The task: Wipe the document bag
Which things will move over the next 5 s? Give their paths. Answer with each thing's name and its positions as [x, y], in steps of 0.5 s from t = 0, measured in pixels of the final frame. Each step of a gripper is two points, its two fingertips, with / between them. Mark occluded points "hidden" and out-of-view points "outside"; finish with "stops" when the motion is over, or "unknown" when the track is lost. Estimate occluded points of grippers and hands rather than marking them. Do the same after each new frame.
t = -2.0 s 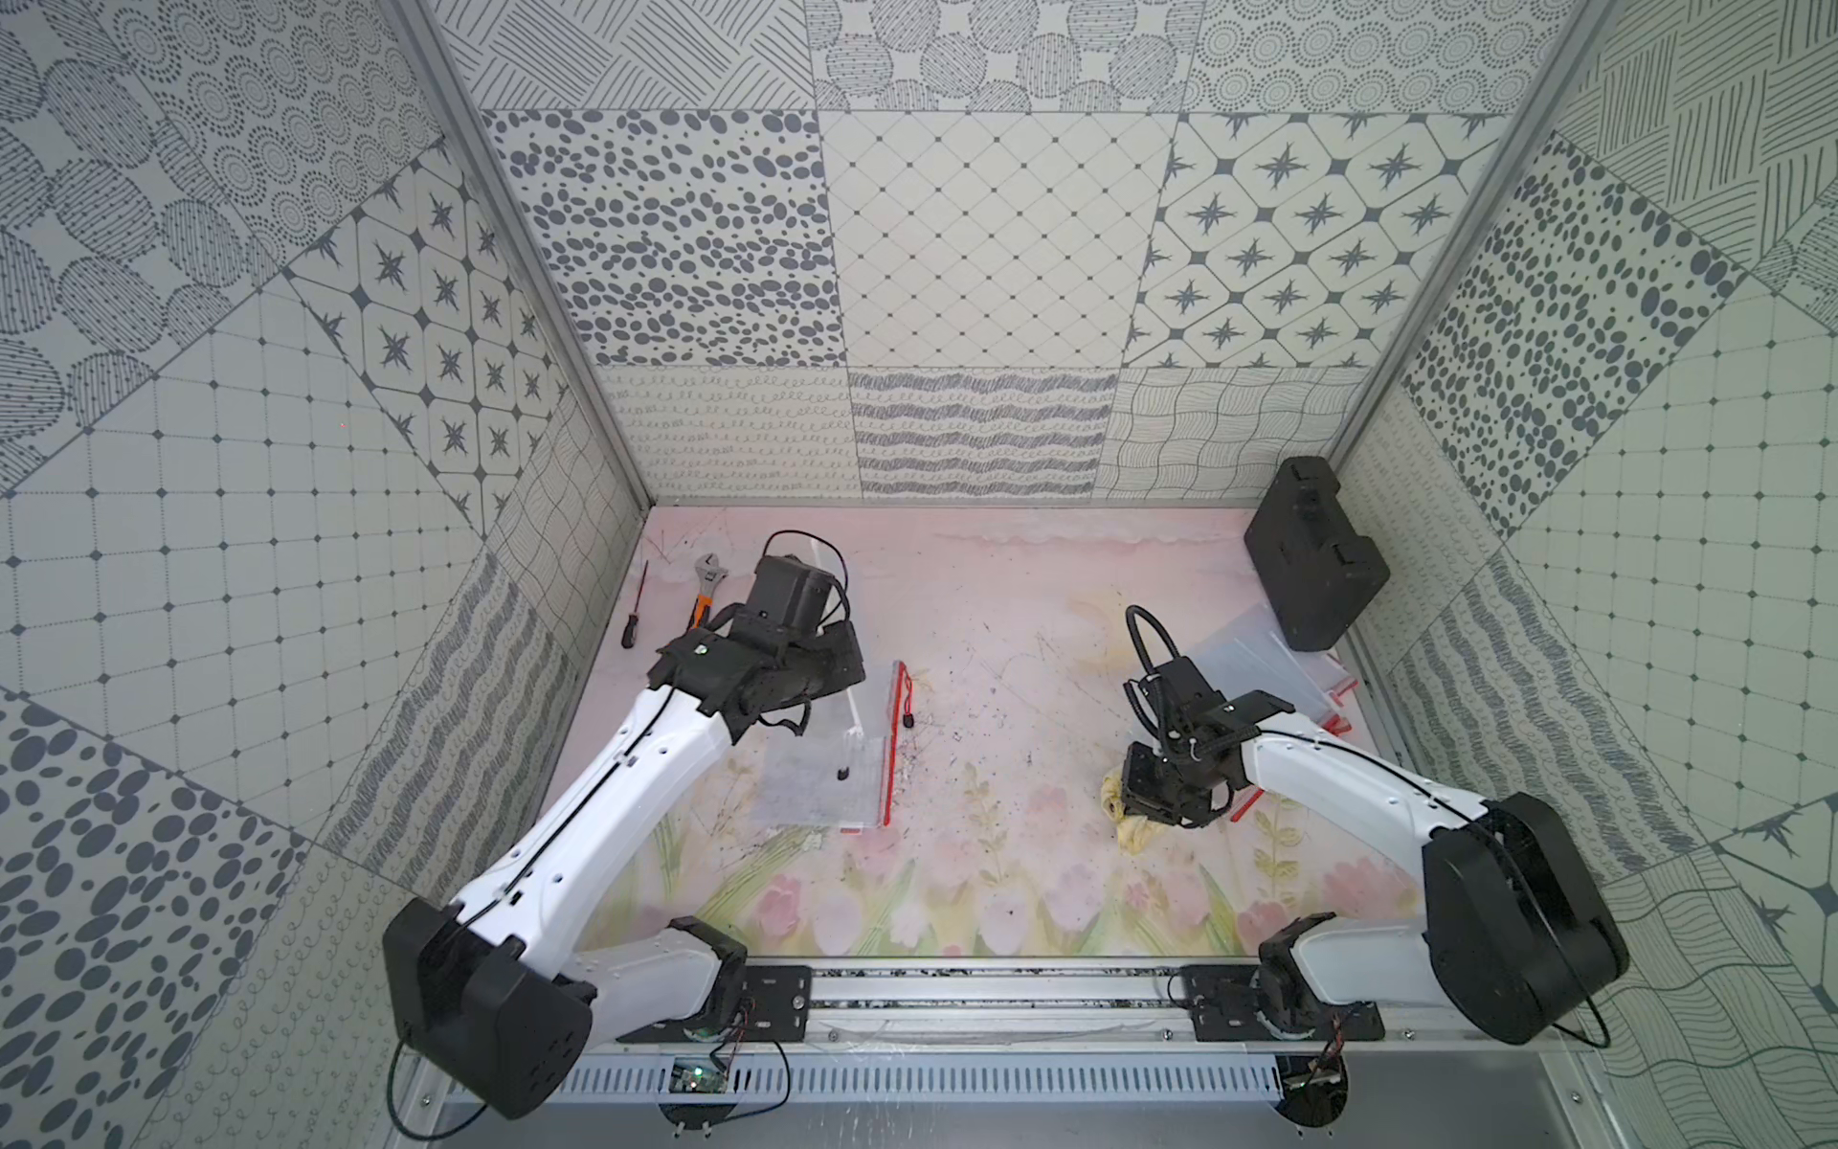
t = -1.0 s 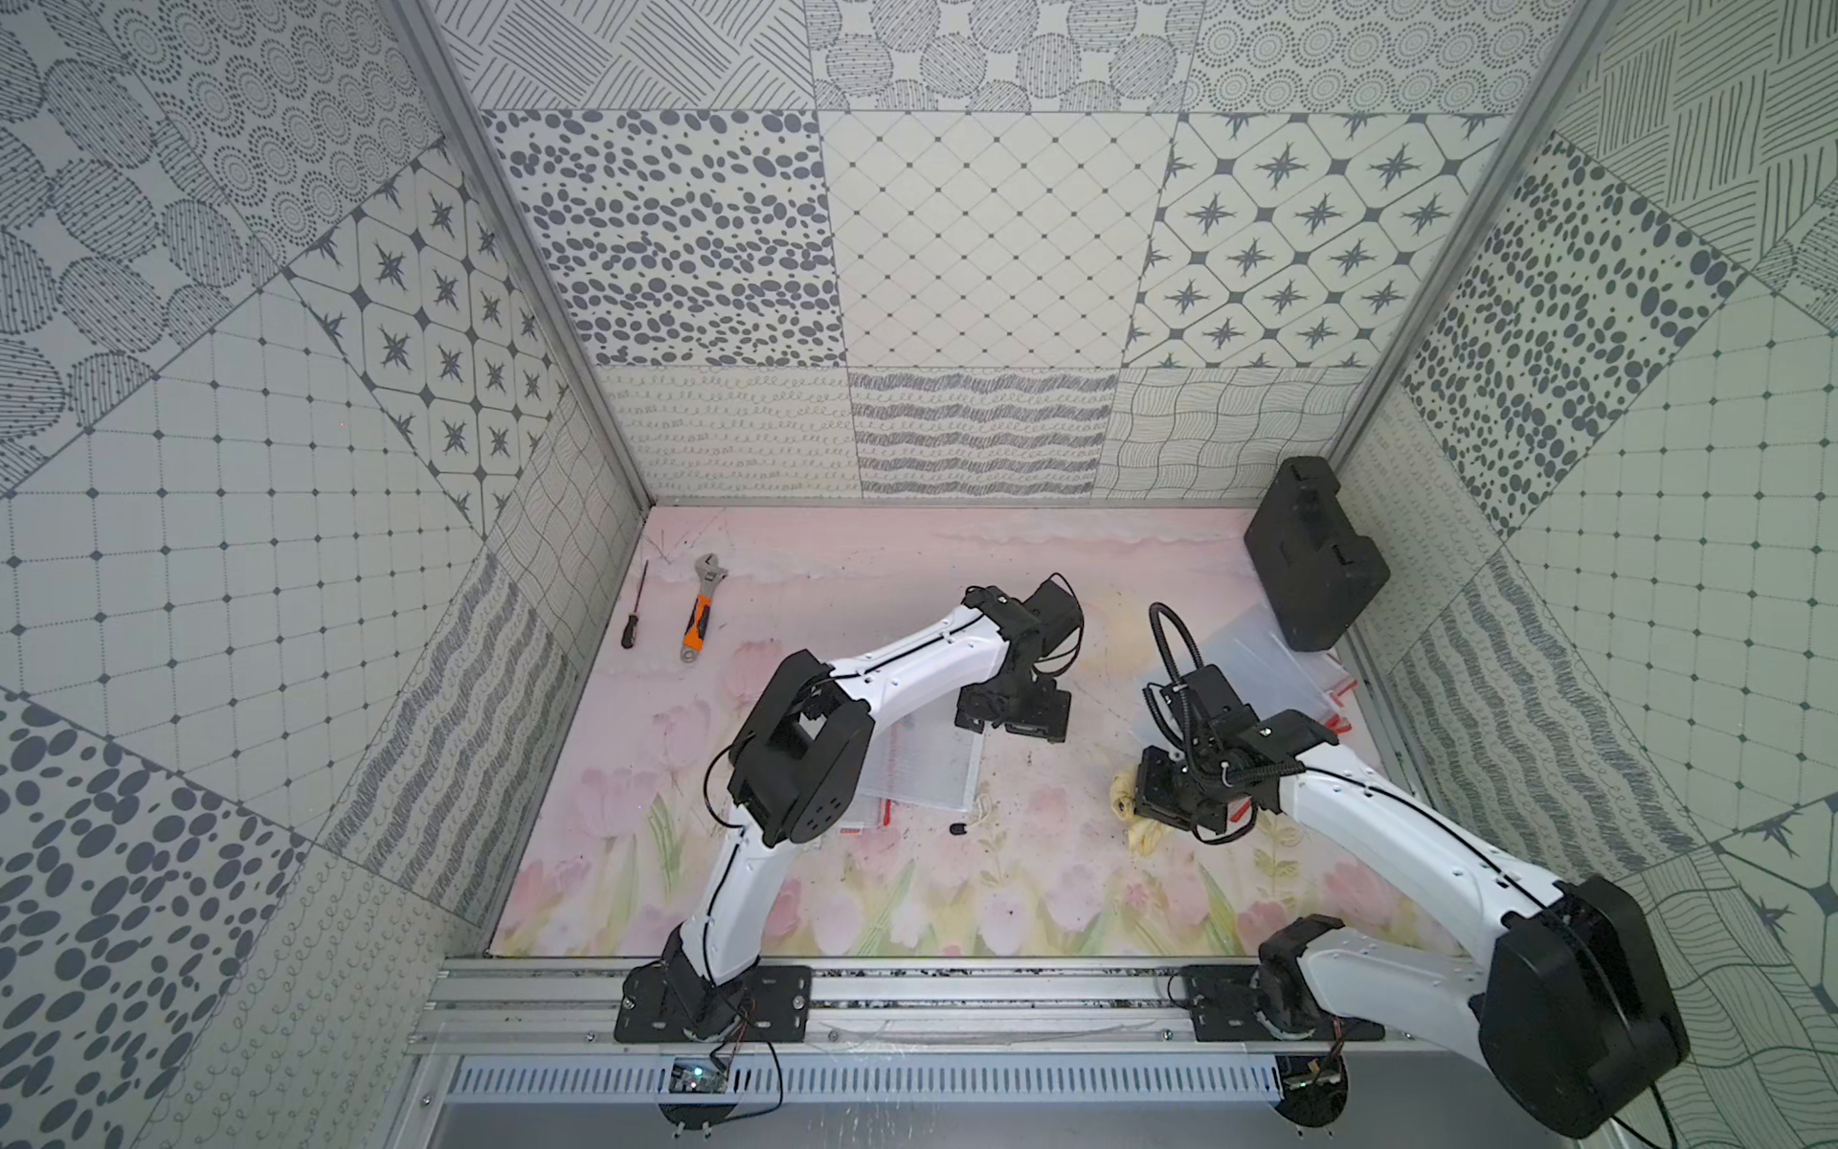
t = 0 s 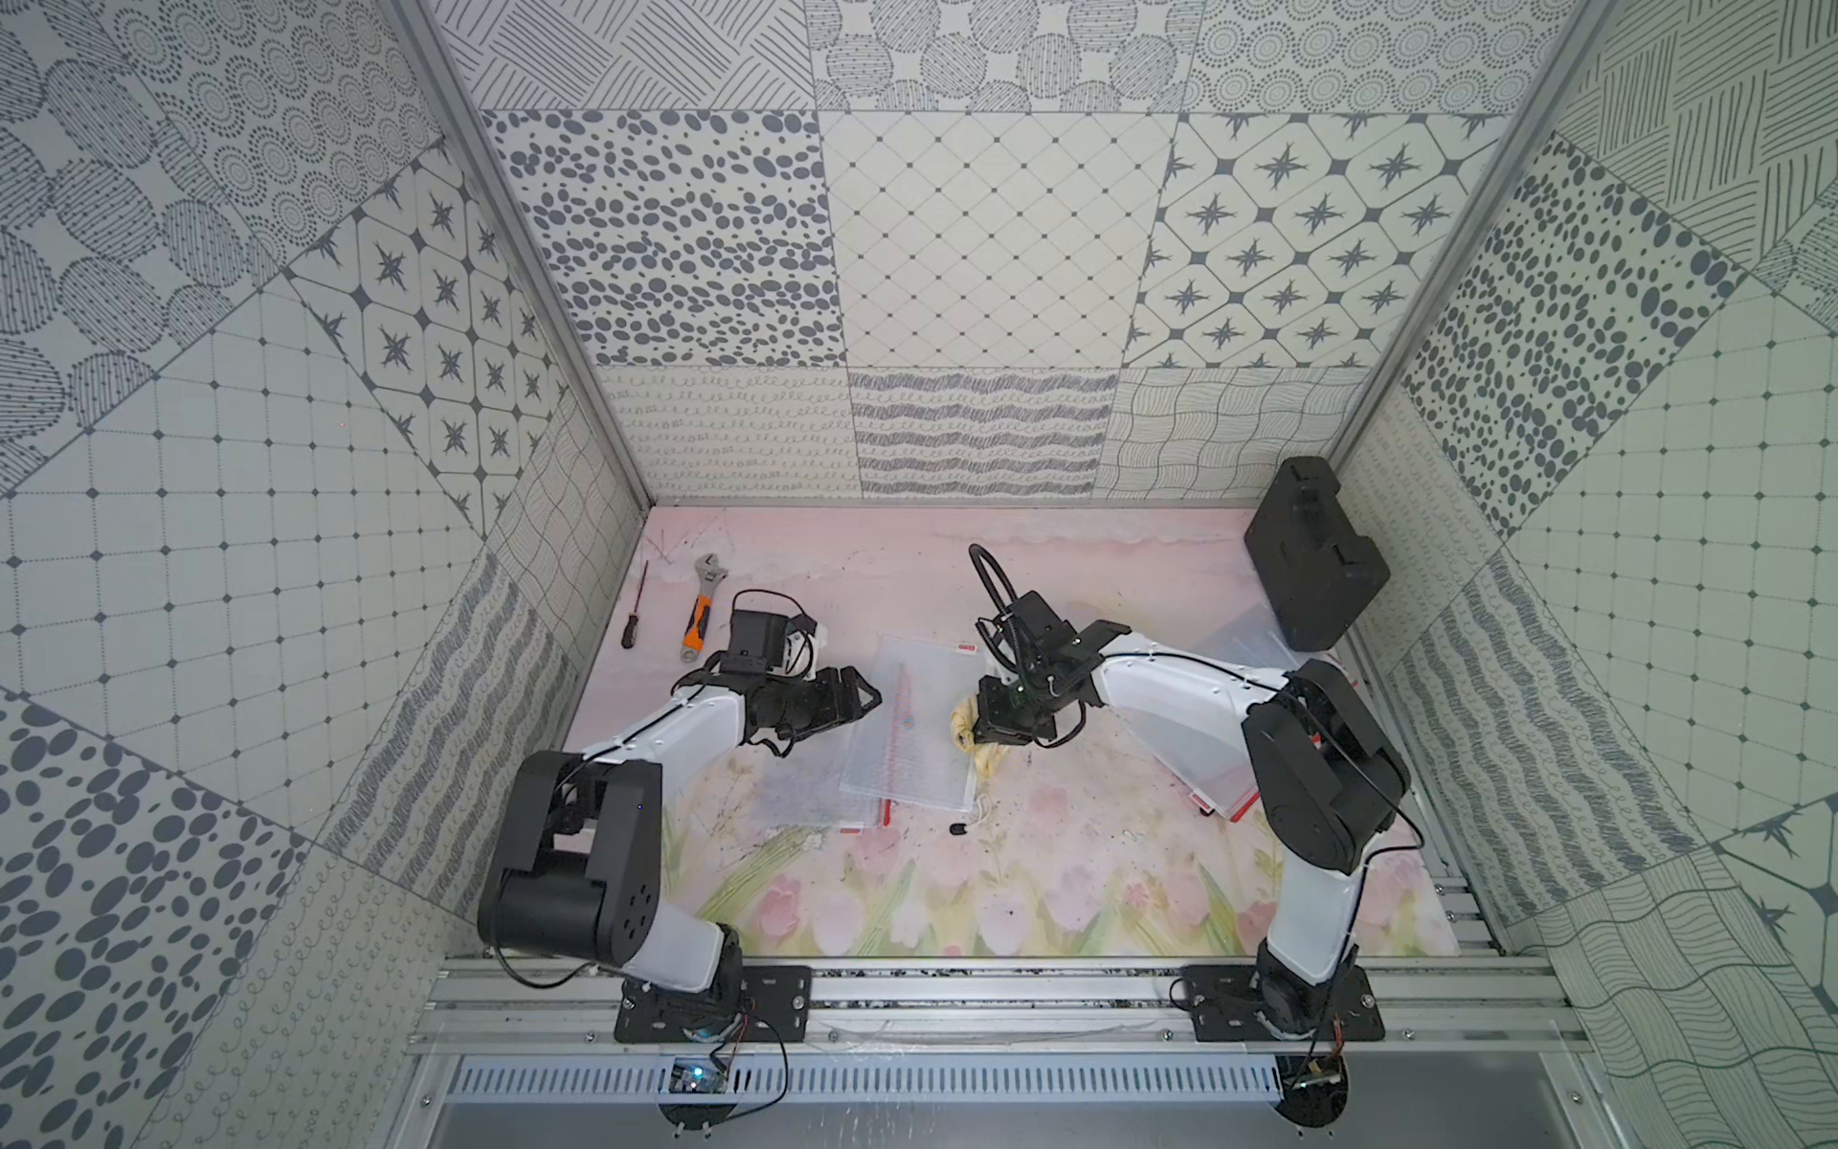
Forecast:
yellow cloth: [976, 735] [982, 747] [985, 753] [986, 755] [988, 758] [988, 758] [1031, 721] [1031, 725] [1033, 725] [1038, 722] [1024, 742]
clear document bag with white zipper: [916, 724] [919, 724] [930, 724] [932, 725] [933, 727] [936, 727] [999, 732] [1041, 758] [1067, 776] [1070, 785] [1050, 787]
clear document bag with red zipper: [830, 744] [836, 741] [838, 741] [844, 741] [850, 741] [873, 747] stops
robot's left gripper: [839, 714]/[878, 699] [861, 725]/[882, 717] [871, 725]/[889, 718] [872, 731]/[898, 724] [867, 730]/[895, 724] [895, 744]/[899, 743] [964, 742]/[964, 742] [1022, 792]/[1022, 792] [1025, 791]/[1026, 791] [1023, 794]/[1024, 794] [994, 786]/[995, 786]
robot's right gripper: [972, 739]/[977, 740] [977, 748]/[983, 749] [980, 753]/[985, 754] [983, 758]/[989, 759] [984, 760]/[990, 761] [985, 761]/[991, 762] [1025, 727]/[1031, 728] [1025, 775]/[1031, 776] [1025, 691]/[1030, 692] [1025, 730]/[1031, 731] [1047, 720]/[1052, 721]

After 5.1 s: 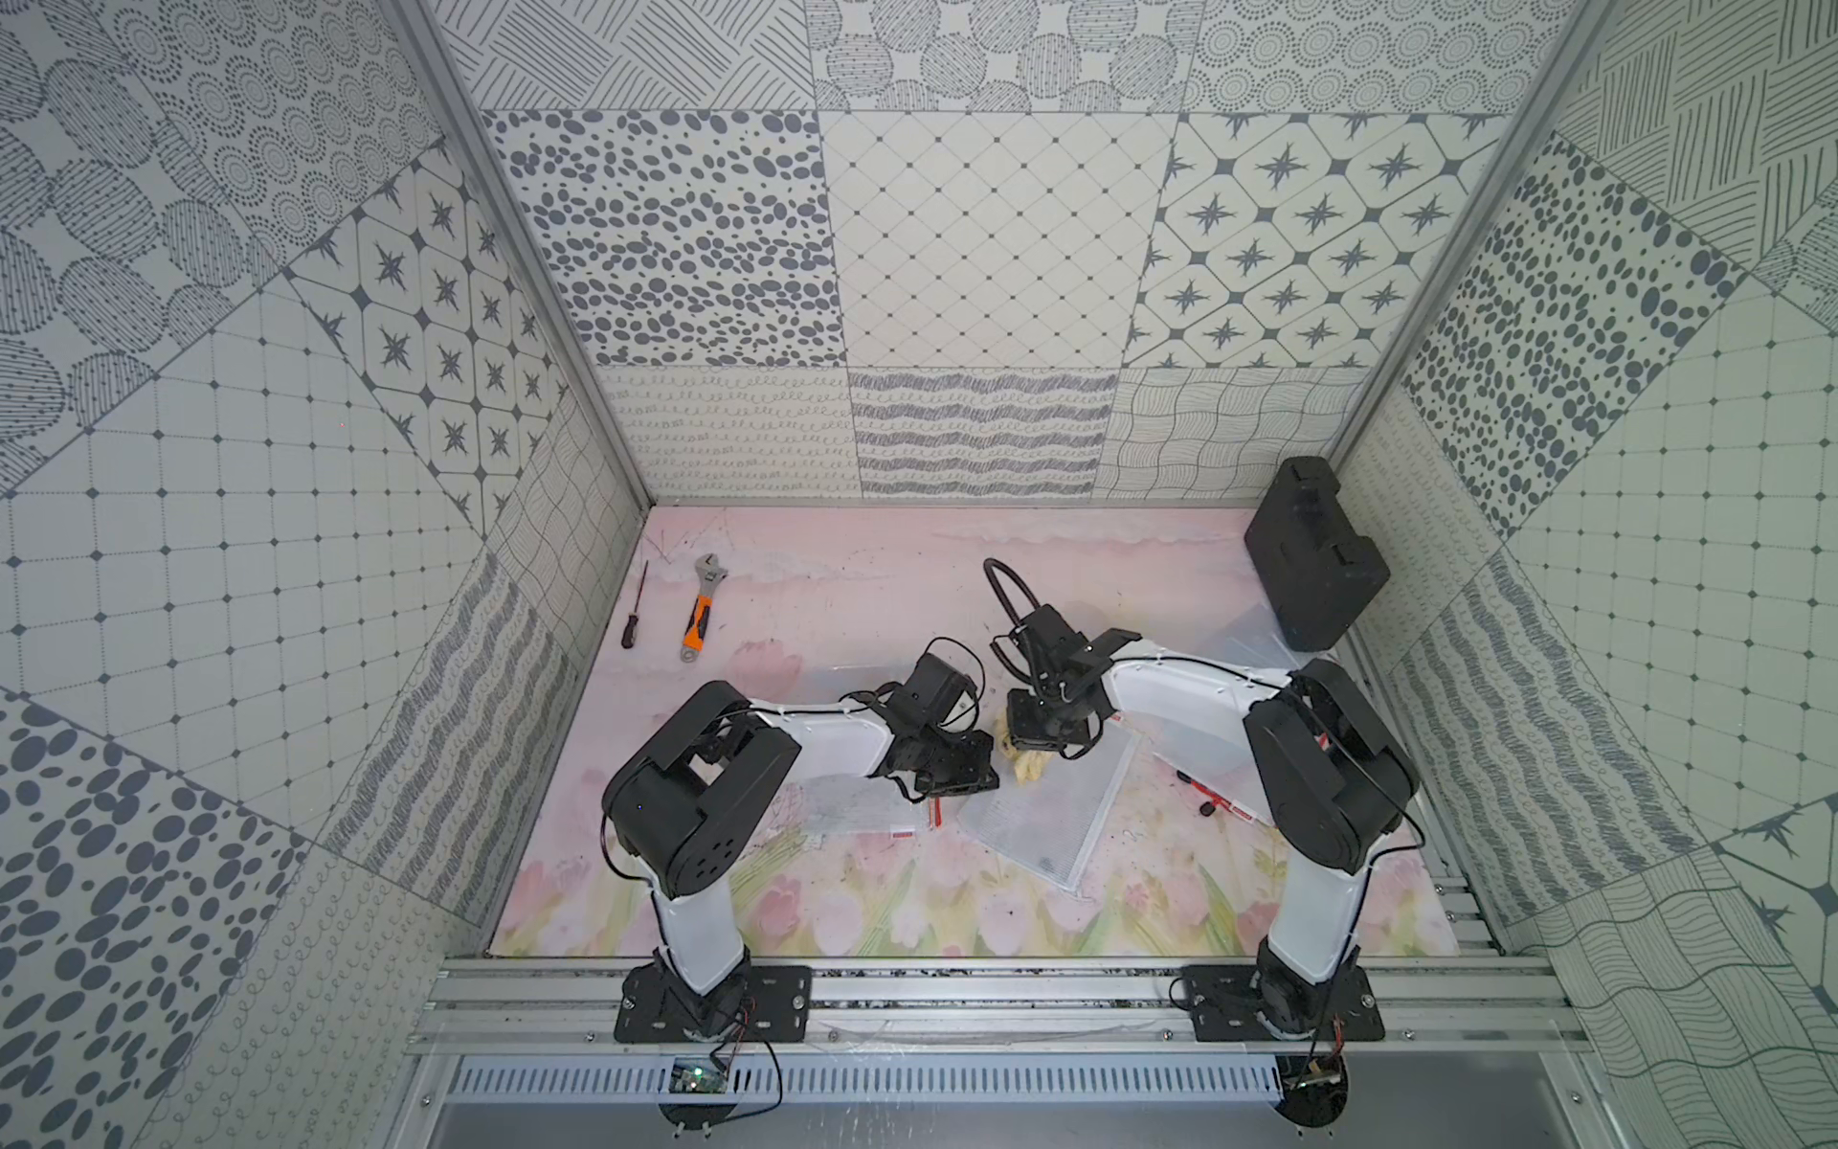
yellow cloth: [1020, 747] [1117, 744] [1070, 762] [1062, 766] [1037, 741] [1052, 707] [1070, 767] [1083, 780] [1095, 781] [1021, 769] [1070, 767]
clear document bag with white zipper: [1045, 787] [1022, 787] [1018, 785] [1017, 778] [1015, 767] [1006, 762] [993, 735] [990, 727] stops
robot's left gripper: [995, 785]/[995, 785] [967, 780]/[967, 780] [966, 780]/[966, 780] [971, 779]/[972, 778] [969, 775]/[970, 775] [960, 775]/[960, 775] [957, 759]/[957, 759] [961, 750]/[961, 750] stops
robot's right gripper: [1019, 744]/[1025, 744] [1109, 745]/[1114, 747] [985, 790]/[991, 791] [1036, 788]/[1042, 789] [1074, 724]/[1080, 726] [1006, 731]/[1012, 732] [1023, 796]/[1029, 797] [998, 771]/[1004, 772] [1058, 792]/[1063, 794] [976, 781]/[982, 782] [1076, 788]/[1082, 791]

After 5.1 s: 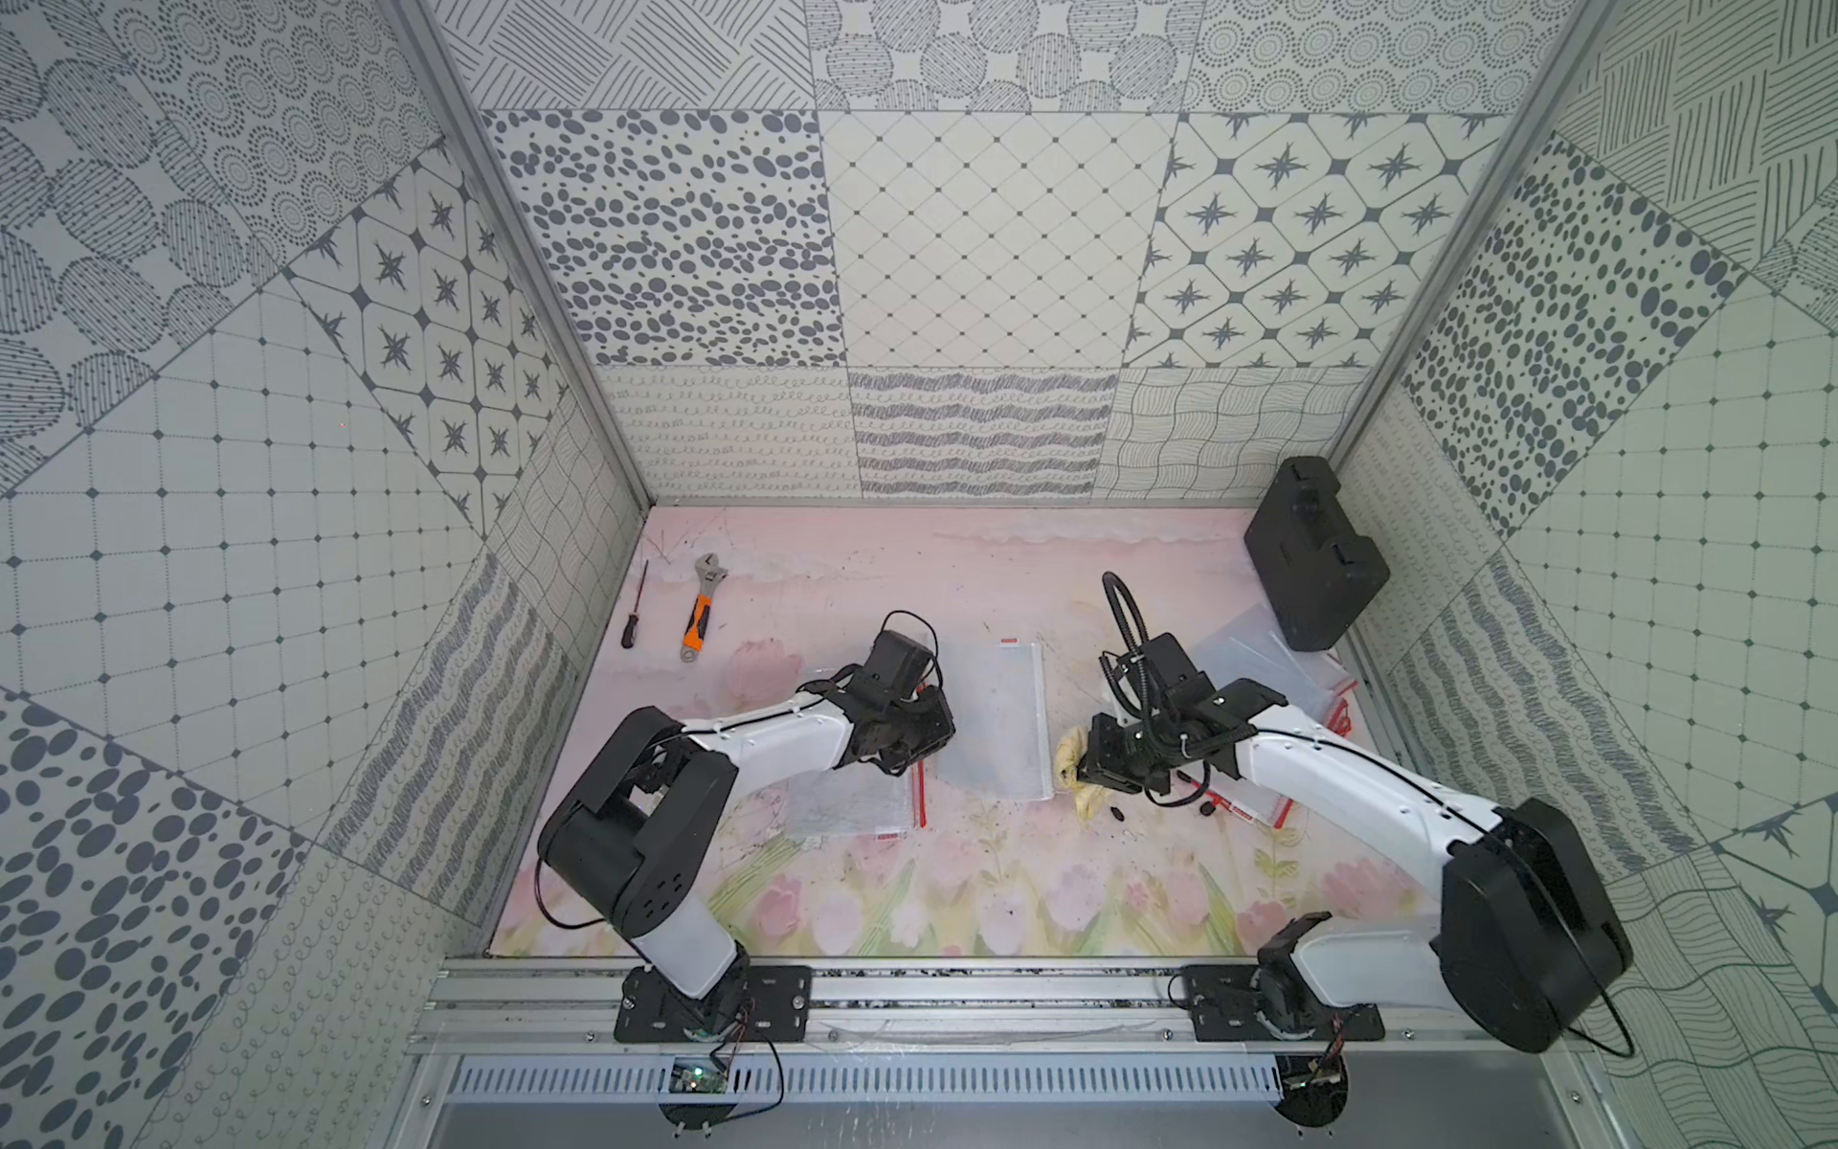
yellow cloth: [1080, 767] [1163, 736] [1246, 706] [1330, 675] [1227, 667] [1175, 666] [1176, 671] [1176, 686] [1137, 722] [1073, 743] [1055, 744]
clear document bag with white zipper: [982, 718] [1069, 722] [1156, 726] [1244, 730] stops
clear document bag with red zipper: [856, 750] [856, 750] [856, 750] [856, 750] [856, 750] [856, 750] [864, 745] [935, 700] [1018, 676] [999, 732] [998, 728]
robot's left gripper: [950, 733]/[950, 733] [1070, 628]/[1071, 628] [1234, 627]/[1234, 627] [1136, 688]/[1192, 688] [924, 682]/[975, 686] [884, 740]/[923, 743] [918, 749]/[926, 749] [1005, 678]/[1005, 678] [966, 693]/[966, 692] [921, 765]/[955, 741] [948, 754]/[960, 746]
robot's right gripper: [1075, 772]/[1080, 775] [1237, 647]/[1243, 649] [1340, 678]/[1348, 682] [1312, 675]/[1319, 678] [1210, 672]/[1217, 674] [1166, 671]/[1172, 673] [1163, 675]/[1170, 677] [1203, 686]/[1210, 689] [1127, 716]/[1133, 718] [1063, 742]/[1069, 744] [1058, 749]/[1063, 750]

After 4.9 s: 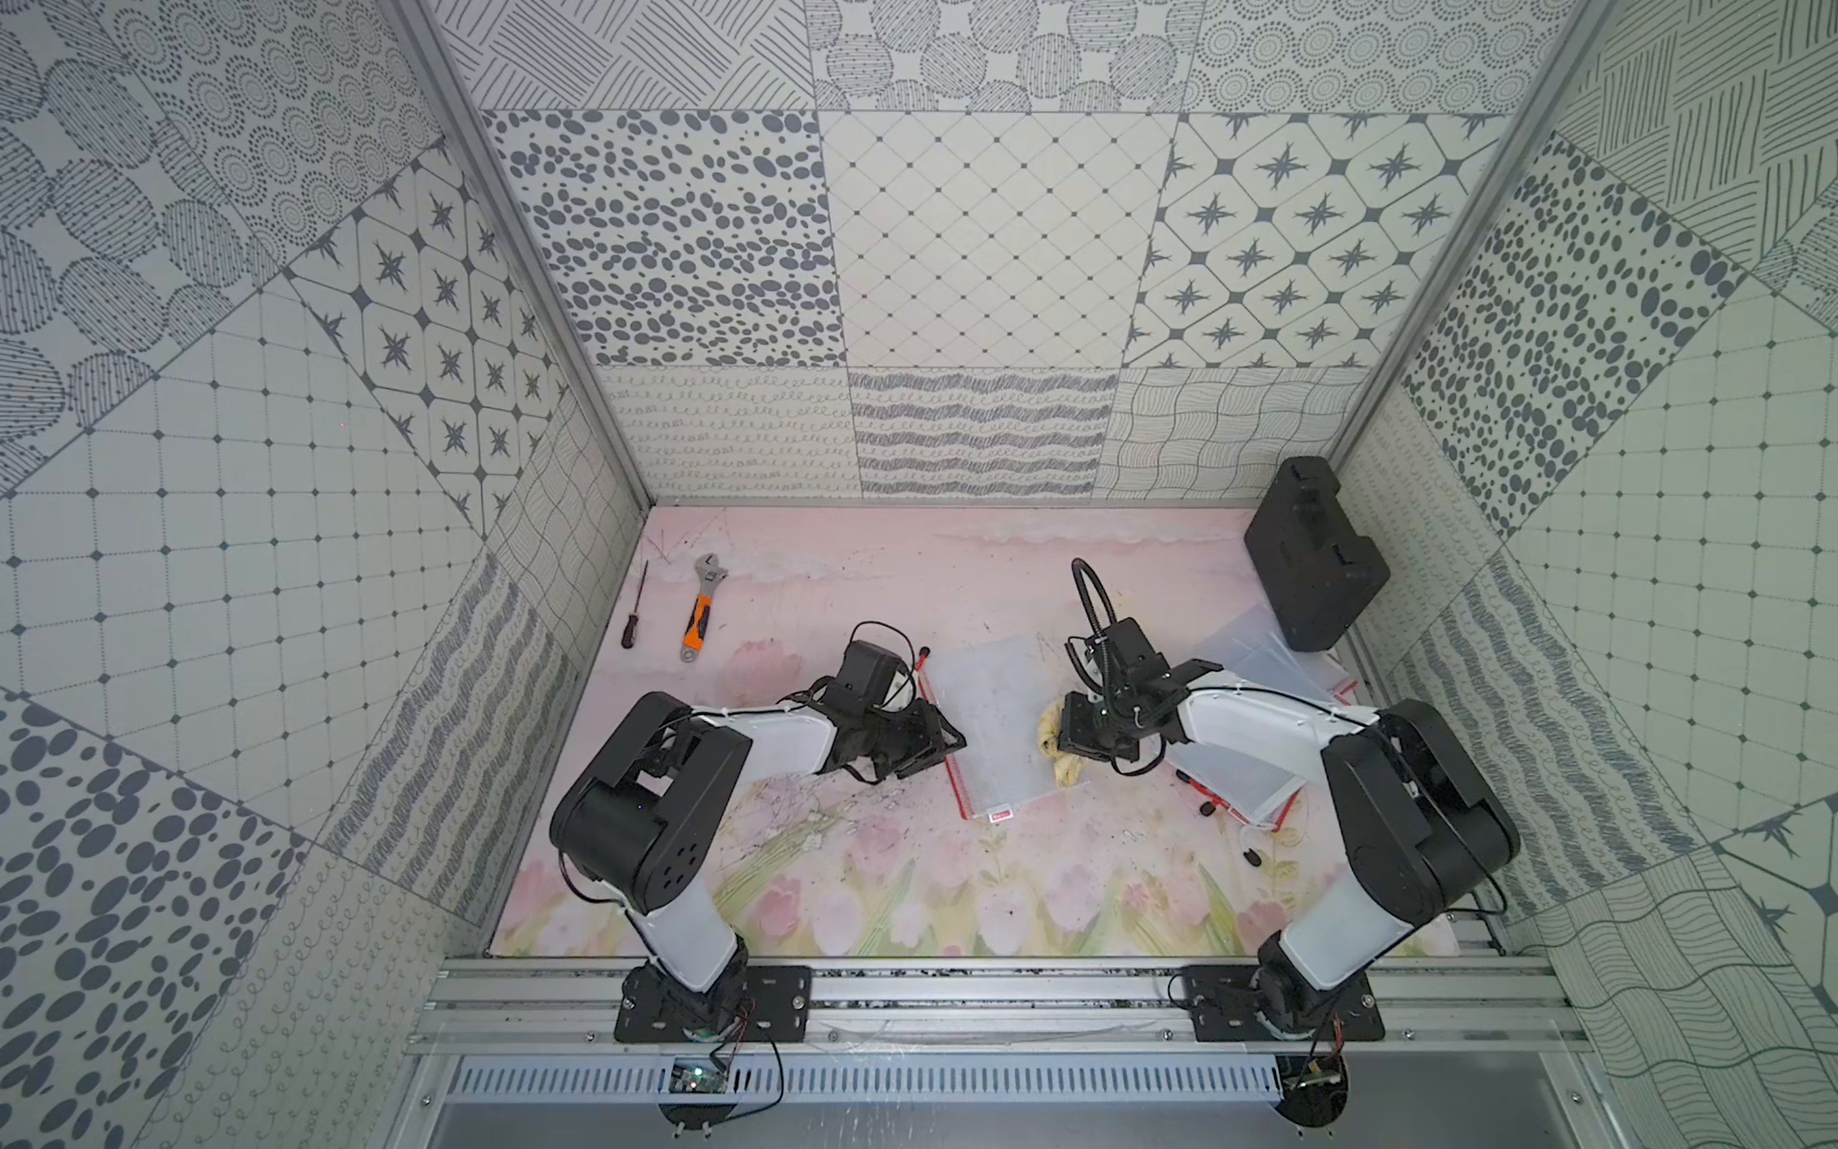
yellow cloth: [1060, 741] [1038, 755] [1024, 716] [1011, 663] [983, 710] [981, 710] [1003, 726] [997, 732] [1086, 724] [948, 787] [998, 779]
clear document bag with red zipper: [994, 730] [1018, 722] [1024, 731] [1025, 744] [1028, 754] [1029, 765] [1030, 780] [1028, 784] [1002, 793] [1002, 793] [991, 775]
robot's left gripper: [943, 757]/[963, 744] [960, 744]/[961, 744] [978, 754]/[978, 754] [968, 771]/[968, 770] [966, 779]/[966, 779] [964, 780]/[964, 780] [966, 782]/[966, 782] [956, 784]/[956, 784] [933, 776]/[934, 775] [926, 772]/[926, 772] [915, 771]/[915, 771]
robot's right gripper: [1056, 744]/[1062, 746] [1044, 767]/[1049, 769] [984, 731]/[990, 732] [1003, 636]/[1008, 637] [967, 714]/[972, 714] [958, 676]/[964, 676] [1049, 715]/[1055, 717] [992, 734]/[998, 735] [1084, 728]/[1090, 731] [941, 786]/[947, 786] [1079, 756]/[1085, 759]

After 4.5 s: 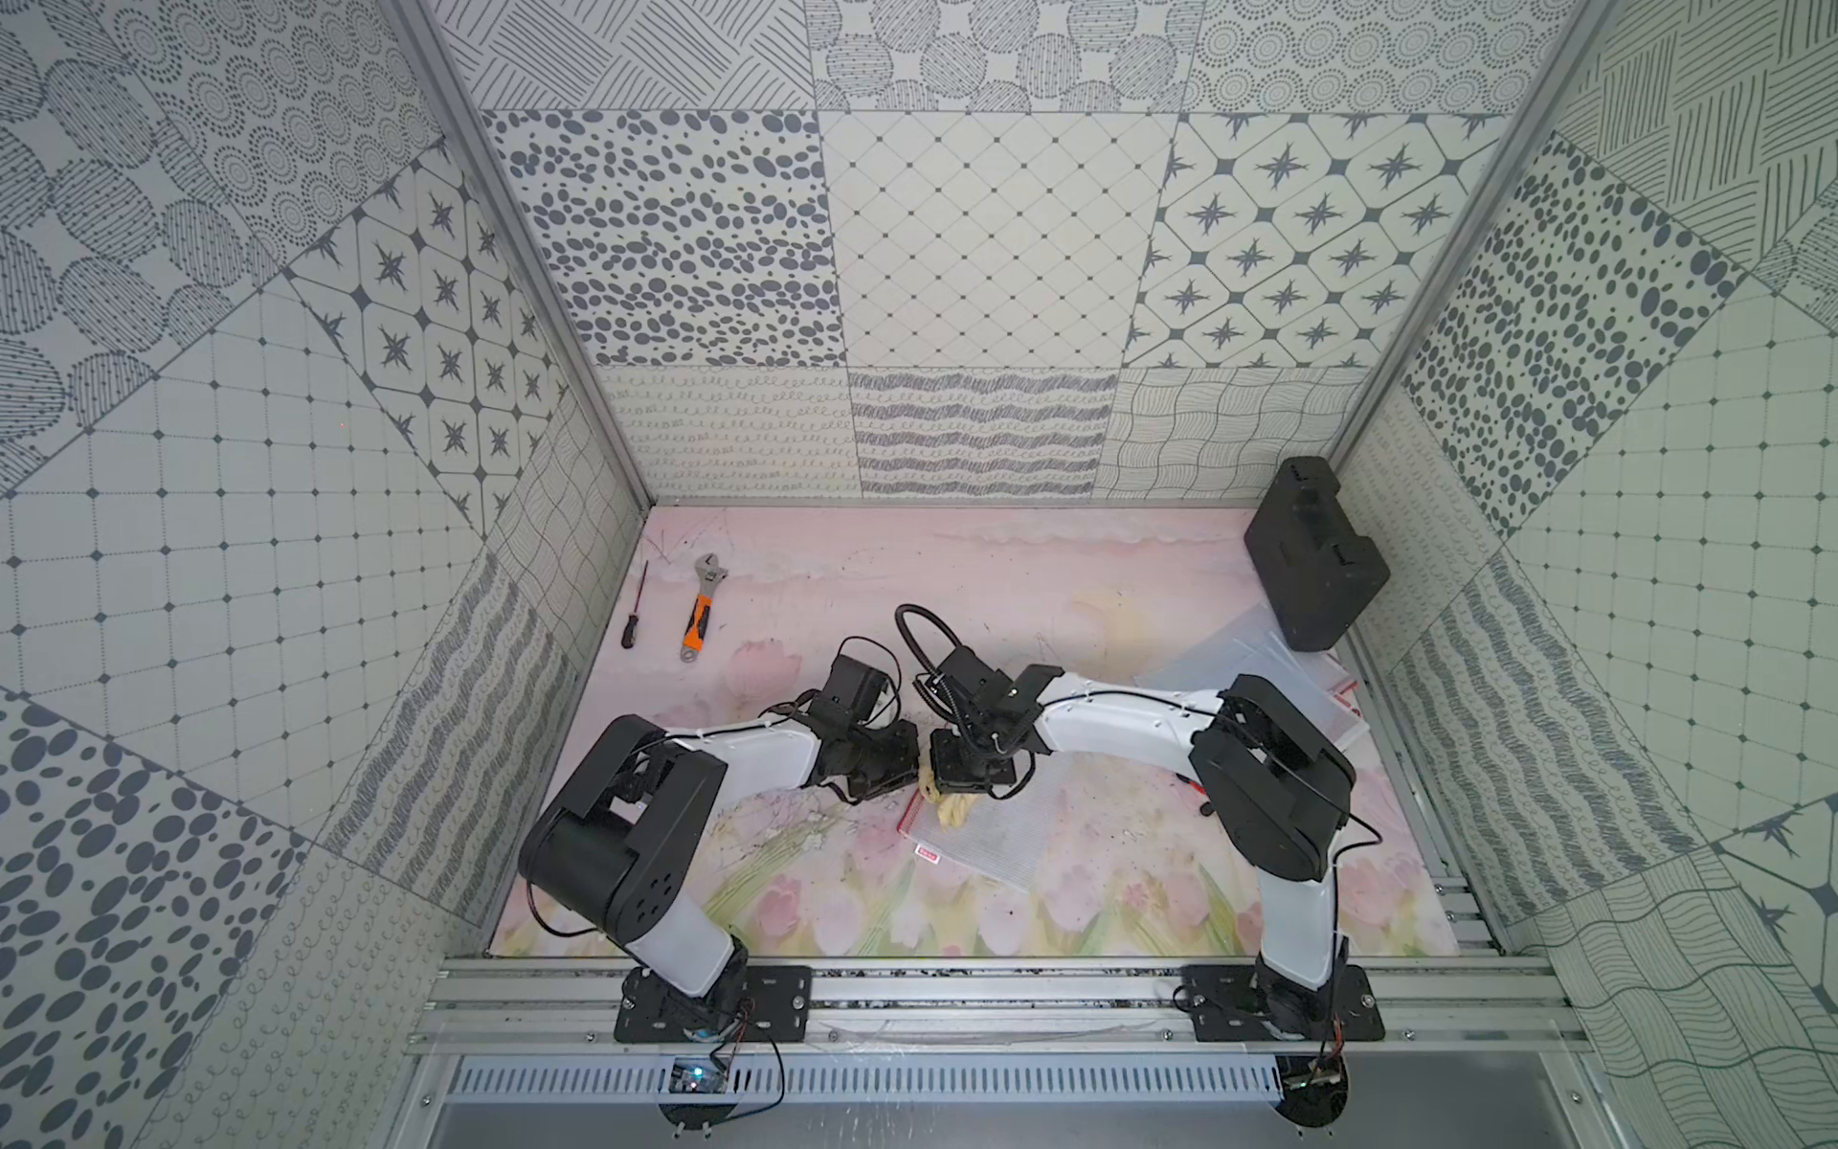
yellow cloth: [948, 787] [998, 779] [1049, 772] [1084, 767] [1093, 767] [1102, 767] [1112, 752] [1120, 732] stops
clear document bag with red zipper: [1002, 793] [991, 775] [980, 757] [984, 746] [1009, 743] [1035, 739] [1053, 739] [1056, 738] [1021, 720] [986, 702] [908, 673]
robot's left gripper: [926, 772]/[926, 772] [915, 771]/[915, 771] [910, 766]/[910, 765] [906, 768]/[906, 768] [908, 766]/[908, 766] [883, 726]/[883, 726] [927, 734]/[964, 721] [973, 764]/[1006, 752] [1006, 756]/[1011, 754] [967, 721]/[968, 721] [849, 656]/[849, 656]
robot's right gripper: [941, 786]/[947, 786] [1079, 757]/[1085, 759] [943, 808]/[950, 808] [1049, 781]/[1055, 782] [971, 814]/[978, 814] [1117, 790]/[1123, 792] [1116, 722]/[1122, 724] [1118, 736]/[1124, 737] [1113, 737]/[1119, 738] stops

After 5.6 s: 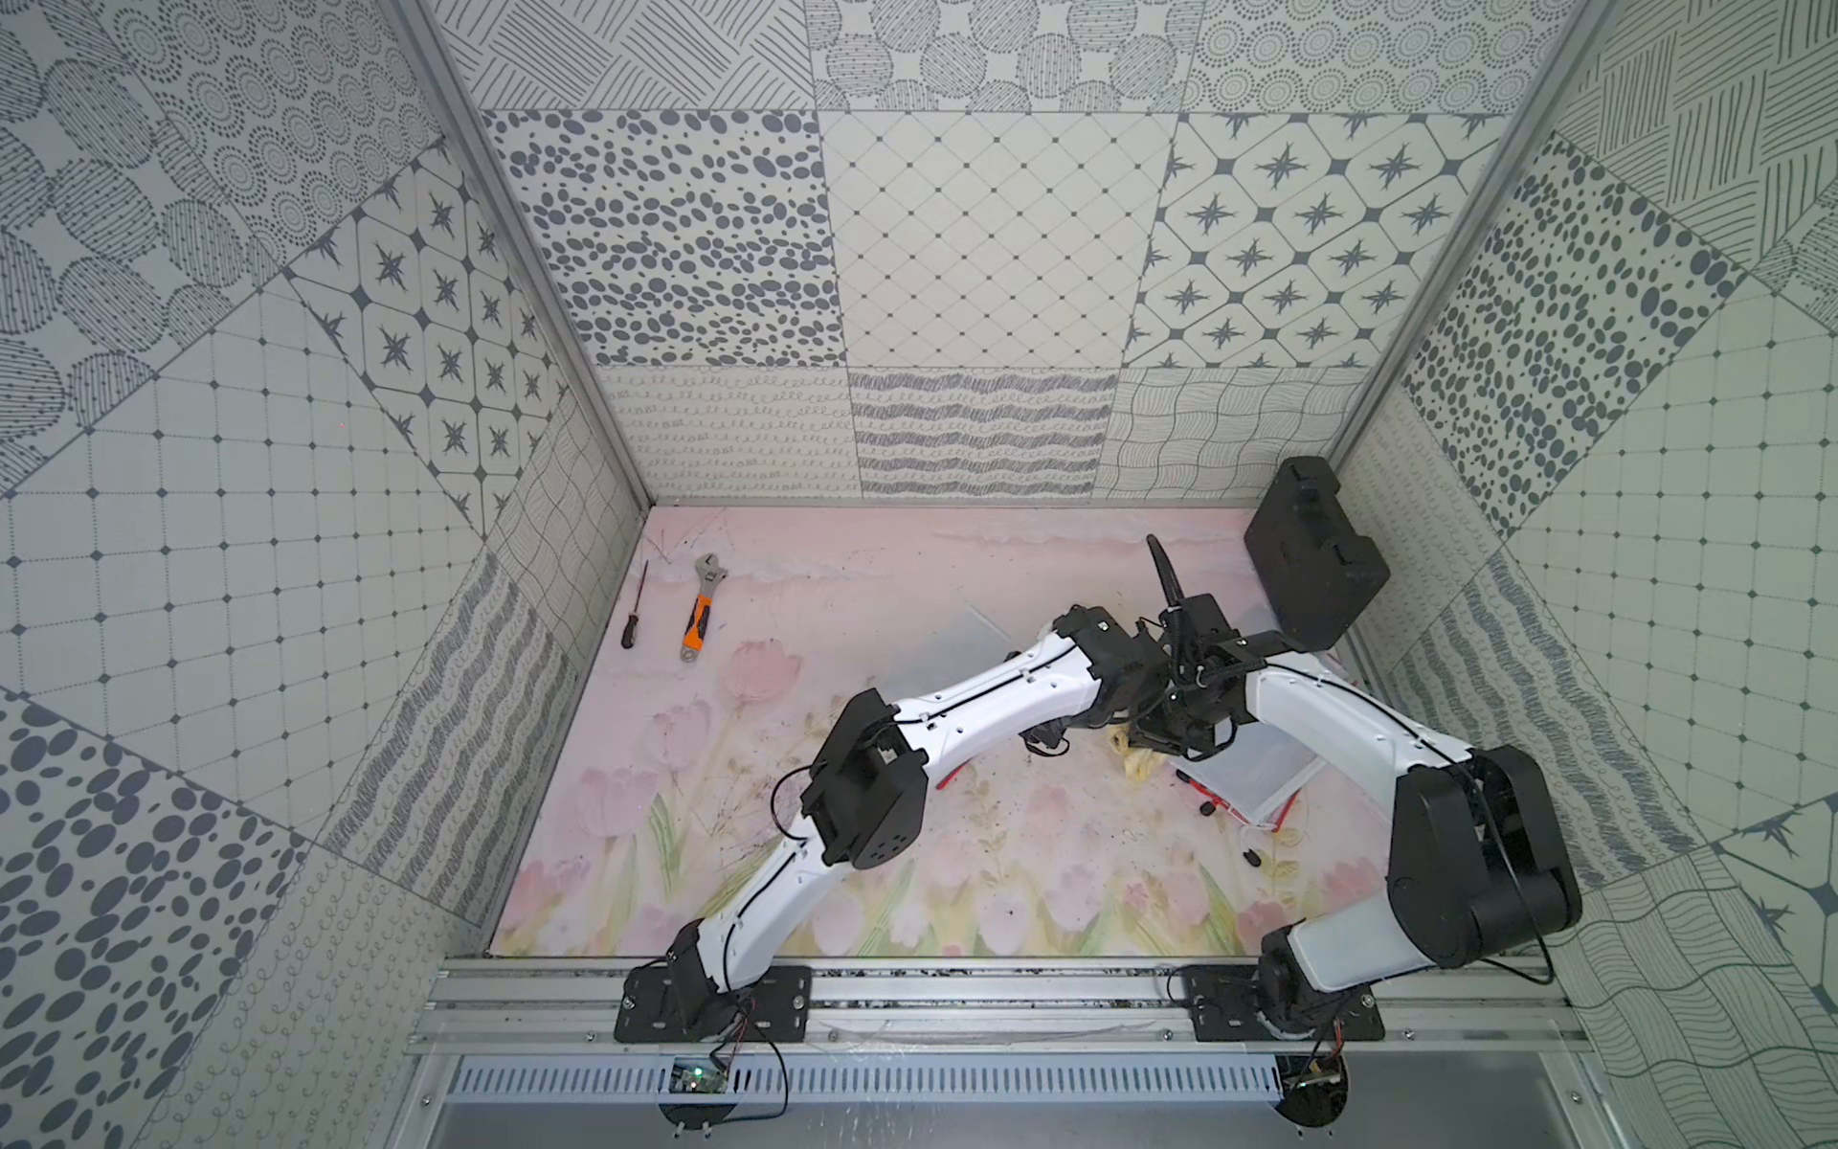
yellow cloth: [1137, 744] [1100, 664] [1047, 649] [1052, 735] [993, 776] [1012, 671] [1011, 721] [994, 756] [958, 779] [932, 807] [922, 842]
clear document bag with red zipper: [956, 689] [965, 698] [976, 694] [986, 703] [954, 723] [944, 732] [942, 747] [943, 758] [944, 764] [944, 772] [942, 784]
robot's left gripper: [982, 693]/[1003, 710] [882, 758]/[919, 756] [989, 768]/[989, 768] [962, 737]/[962, 737] [885, 717]/[889, 714] [872, 808]/[900, 778] [896, 799]/[914, 772] [892, 788]/[892, 788] [893, 798]/[893, 797] stops
robot's right gripper: [1129, 741]/[1135, 743] [1091, 670]/[1097, 671] [1025, 630]/[1030, 630] [1047, 764]/[1053, 764] [1008, 744]/[1014, 745] [1002, 668]/[1007, 668] [1005, 751]/[1010, 752] [994, 758]/[1000, 759] [925, 790]/[931, 789] [1004, 781]/[1010, 782] [926, 849]/[932, 848]

